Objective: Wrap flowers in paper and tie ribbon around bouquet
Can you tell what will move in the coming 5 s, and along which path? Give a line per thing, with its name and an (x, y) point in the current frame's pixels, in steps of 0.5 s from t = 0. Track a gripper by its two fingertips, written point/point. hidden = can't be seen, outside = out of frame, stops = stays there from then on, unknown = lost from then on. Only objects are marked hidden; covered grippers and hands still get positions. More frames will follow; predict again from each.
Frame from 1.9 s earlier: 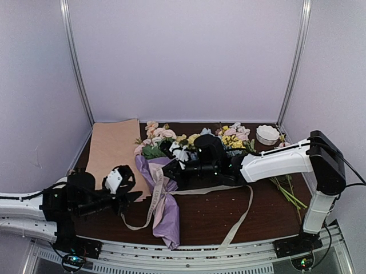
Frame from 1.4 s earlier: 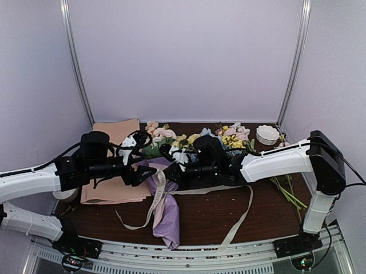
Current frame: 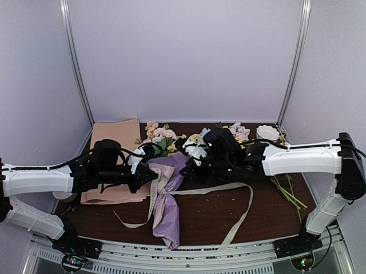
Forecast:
cream printed ribbon: (185, 203) (185, 203) (186, 203) (179, 193) (153, 190) (153, 191) (152, 197) stops
robot's left gripper: (157, 176)/(157, 176) (155, 177)/(155, 177) (154, 175)/(154, 175) (154, 183)/(154, 183) (156, 186)/(156, 186) (152, 182)/(152, 182) (151, 180)/(151, 180) (150, 180)/(150, 180) (151, 181)/(151, 181) (151, 182)/(151, 182) (114, 169)/(131, 172)
robot's right gripper: (181, 172)/(186, 165) (244, 197)/(257, 192) (248, 201)/(252, 200) (214, 154)/(214, 153) (116, 141)/(118, 140) (130, 149)/(140, 139) (155, 181)/(156, 171) (148, 176)/(149, 169) (149, 177)/(149, 175) (151, 177)/(151, 177) (155, 174)/(155, 174)

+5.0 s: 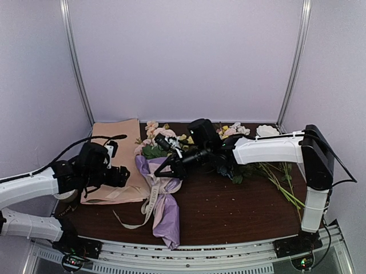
cream printed ribbon: (149, 197) (149, 197) (152, 195) (158, 194) (176, 195) (178, 199) stops
robot's left gripper: (113, 171)/(130, 175) (120, 183)/(134, 190) (127, 180)/(127, 180) (185, 195)/(185, 195) (246, 182)/(246, 188) (210, 154)/(217, 185) (141, 161)/(156, 176) (154, 168)/(162, 177) (158, 174)/(158, 174) (148, 182)/(148, 182) (133, 187)/(143, 190)
robot's right gripper: (155, 174)/(155, 174) (156, 175)/(156, 175) (157, 173)/(157, 173) (157, 159)/(157, 159) (160, 160)/(160, 160) (161, 163)/(161, 163) (160, 164)/(161, 164) (159, 165)/(159, 165) (165, 167)/(169, 163) (174, 178)/(178, 174) (178, 182)/(178, 181)

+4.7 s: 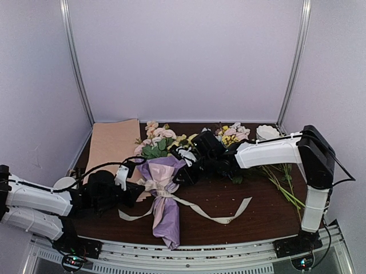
robot's left gripper: (143, 187)/(144, 188) (134, 185)/(144, 190) (154, 178)/(166, 197) (162, 183)/(169, 200) (165, 179)/(170, 188) (167, 183)/(167, 183) (165, 182)/(165, 182) (165, 181)/(165, 181) (165, 181)/(165, 181) (164, 182)/(164, 182) (153, 175)/(163, 191)
robot's right gripper: (174, 181)/(178, 178) (178, 181)/(178, 181) (174, 181)/(174, 181) (173, 183)/(173, 183) (173, 184)/(173, 184) (173, 186)/(173, 186) (181, 166)/(184, 164) (170, 185)/(172, 183) (166, 186)/(168, 184) stops

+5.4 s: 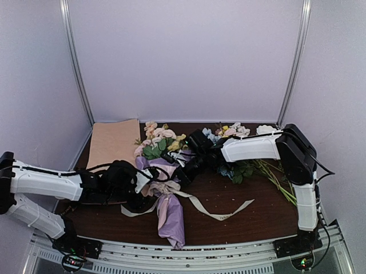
cream printed ribbon: (182, 197) (181, 195) (178, 192) (173, 192) (170, 195) stops
robot's left gripper: (143, 185)/(153, 200) (145, 193)/(150, 198) (145, 198)/(146, 198) (145, 211)/(145, 211) (128, 192)/(128, 193) (124, 196)/(124, 196) (126, 198)/(126, 198) (126, 197)/(127, 198) (117, 173)/(136, 183) (82, 152)/(104, 153) (63, 162)/(84, 162)
robot's right gripper: (169, 185)/(169, 185) (169, 182)/(169, 182) (169, 171)/(169, 171) (178, 156)/(178, 156) (209, 181)/(209, 181) (220, 194)/(220, 194) (225, 191)/(225, 191) (224, 191)/(224, 191) (222, 149)/(237, 143) (269, 126)/(288, 130) (281, 140)/(300, 146)

